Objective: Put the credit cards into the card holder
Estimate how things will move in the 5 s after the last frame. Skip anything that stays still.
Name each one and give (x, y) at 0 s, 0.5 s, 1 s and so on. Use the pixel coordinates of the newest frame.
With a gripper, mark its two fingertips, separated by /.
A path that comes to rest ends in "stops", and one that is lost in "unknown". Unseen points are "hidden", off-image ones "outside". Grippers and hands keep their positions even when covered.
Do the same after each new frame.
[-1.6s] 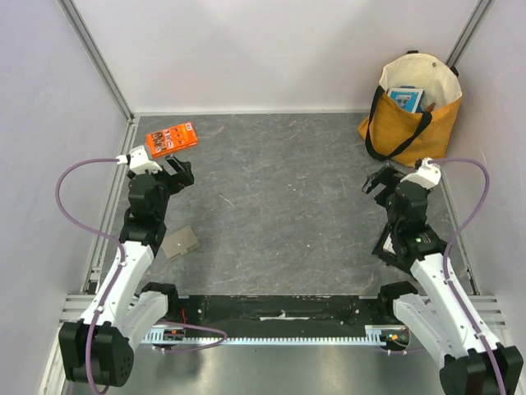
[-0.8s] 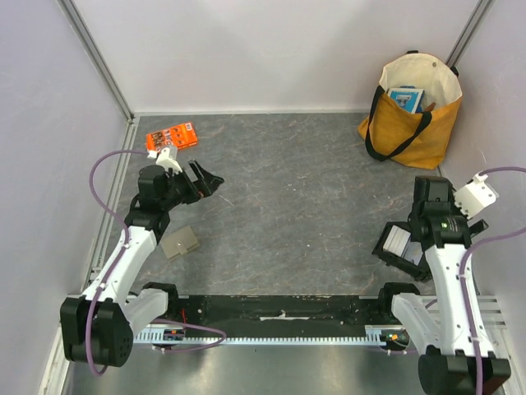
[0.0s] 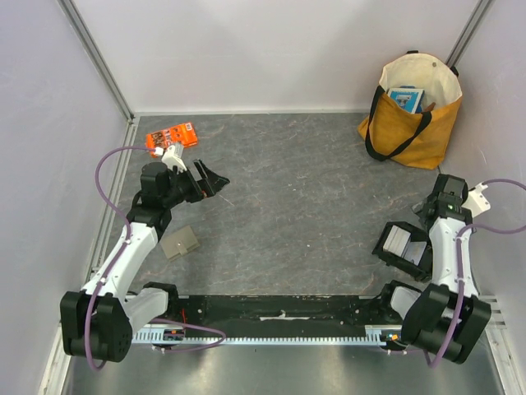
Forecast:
grey-beige card holder: (180, 243) (180, 243) (180, 243) (180, 243) (180, 243) (180, 243) (180, 243) (180, 243) (180, 243) (184, 241) (206, 240)
black card tray: (406, 250) (405, 244) (404, 238) (394, 224) (369, 203) (344, 187) (334, 181) (334, 181) (330, 183) (319, 183) (313, 183)
pale credit card: (413, 252) (413, 244) (413, 237) (396, 218) (369, 198) (343, 183) (331, 178) (331, 178) (328, 179) (318, 179) (314, 178)
robot's left gripper: (210, 186)/(227, 180) (210, 185)/(227, 180) (210, 186)/(227, 180) (208, 187)/(226, 180) (207, 187)/(225, 180) (195, 194)/(216, 185) (173, 206)/(194, 192) (161, 227)/(179, 207) (165, 235)/(183, 215) (173, 235)/(190, 216) (200, 225)/(215, 212)
robot's right gripper: (423, 216)/(439, 240) (413, 221)/(428, 243) (406, 207)/(421, 224) (371, 191)/(388, 204) (336, 175)/(353, 185) (303, 163)/(321, 171) (352, 150)/(374, 159) (344, 174)/(364, 181) (337, 187)/(353, 194) (312, 193)/(328, 199) (318, 187)/(338, 193)

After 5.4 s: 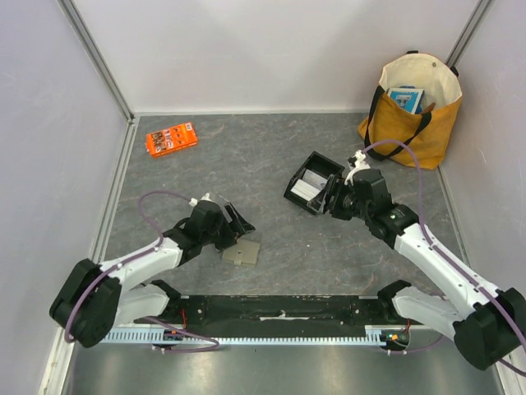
grey-beige card holder: (242, 252) (241, 253) (241, 252) (247, 244) (245, 244) (245, 244) (245, 244) (250, 243) (254, 236) (258, 239) (257, 240)
robot's left gripper: (237, 239)/(253, 227) (213, 244)/(234, 232) (225, 251)/(240, 242) (234, 258)/(245, 251) (224, 243)/(244, 237) (225, 244)/(244, 237) (232, 243)/(247, 236) (243, 249)/(247, 246) (251, 236)/(251, 236) (256, 238)/(256, 238) (256, 238)/(256, 238)
robot's right gripper: (309, 204)/(323, 207) (263, 269)/(278, 268) (243, 262)/(257, 264) (268, 233)/(282, 234) (260, 240)/(270, 237) (251, 247)/(259, 244) (255, 243)/(262, 241) (255, 244)/(262, 243) (267, 242)/(274, 239) (264, 235)/(269, 231) (265, 244)/(269, 240)

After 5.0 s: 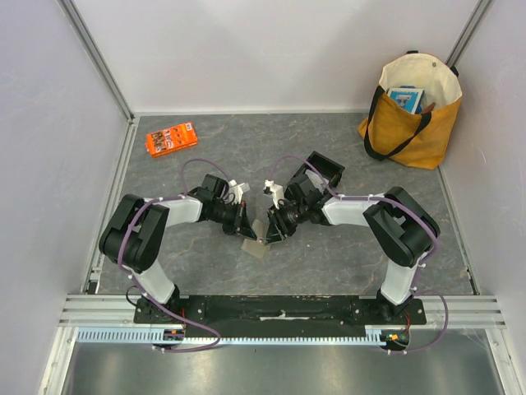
robot's left gripper: (256, 238)/(256, 238) (255, 240)/(255, 240) (253, 245)/(253, 245) (254, 248)/(254, 248) (253, 248)/(253, 248) (240, 235)/(252, 232) (226, 232)/(245, 228) (231, 235)/(250, 233) stops
robot's right gripper: (265, 243)/(268, 239) (265, 246)/(265, 246) (260, 251)/(260, 251) (263, 261)/(263, 261) (270, 265)/(271, 262) (288, 253)/(295, 247) (296, 184)/(314, 180) (320, 168)/(338, 168) (315, 175)/(331, 174) (316, 186)/(331, 185) (311, 182)/(330, 179)

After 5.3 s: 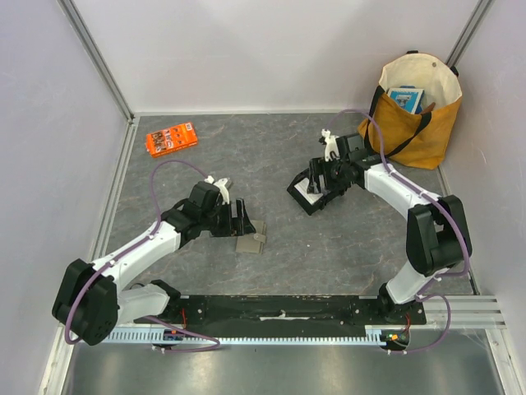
robot's right gripper: (309, 191)/(327, 187) (308, 197)/(328, 192) (301, 188)/(322, 183) (297, 192)/(317, 187) (297, 192)/(316, 187) (298, 193)/(314, 188) (300, 191)/(312, 188) (305, 190)/(310, 189) (309, 186)/(310, 186) (310, 189)/(311, 189) (310, 192)/(311, 192)

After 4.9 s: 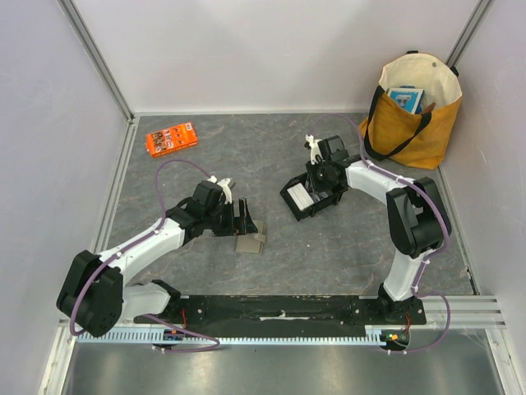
pale credit card: (314, 190) (312, 182) (299, 185) (273, 215) (260, 235) (267, 240) (270, 238) (268, 235) stops
robot's left gripper: (236, 232)/(256, 230) (236, 231)/(256, 229) (224, 225)/(247, 221) (207, 233)/(228, 226) (224, 232)/(224, 232) (232, 235)/(232, 235) (233, 238)/(233, 238) (236, 239)/(236, 239) (236, 240)/(236, 240) (236, 242)/(236, 242) (239, 243)/(239, 243)
robot's right gripper: (309, 191)/(311, 191) (311, 189)/(311, 189) (292, 180)/(292, 180) (251, 223)/(251, 223) (259, 224)/(259, 224) (272, 228)/(272, 228) (273, 231)/(273, 231) (267, 228)/(267, 228) (269, 230)/(269, 230) (270, 231)/(270, 231) (266, 233)/(266, 233)

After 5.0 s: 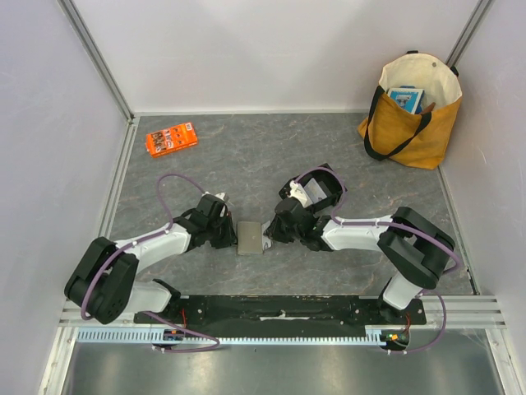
grey-beige card holder: (250, 238) (249, 238) (248, 239) (249, 239) (251, 240) (265, 238) (279, 236) (283, 235) stops
pale credit card: (266, 235) (265, 237) (264, 239) (256, 240) (248, 240) (262, 241) (276, 242) (280, 241) stops
robot's left gripper: (239, 243)/(239, 243) (228, 238)/(228, 238) (236, 241)/(236, 241) (239, 242)/(239, 242) (243, 246)/(243, 246) (227, 248)/(239, 244) (229, 247)/(242, 243) (234, 244)/(247, 240) (236, 241)/(250, 237) (255, 234)/(267, 231) (275, 228)/(282, 225)
robot's right gripper: (266, 233)/(266, 233) (266, 233)/(266, 233) (264, 235)/(264, 235) (258, 233)/(258, 233) (246, 234)/(246, 234) (256, 242)/(256, 242) (265, 222)/(265, 222) (274, 214)/(274, 214) (302, 195)/(302, 195) (302, 218)/(302, 218) (303, 224)/(303, 224)

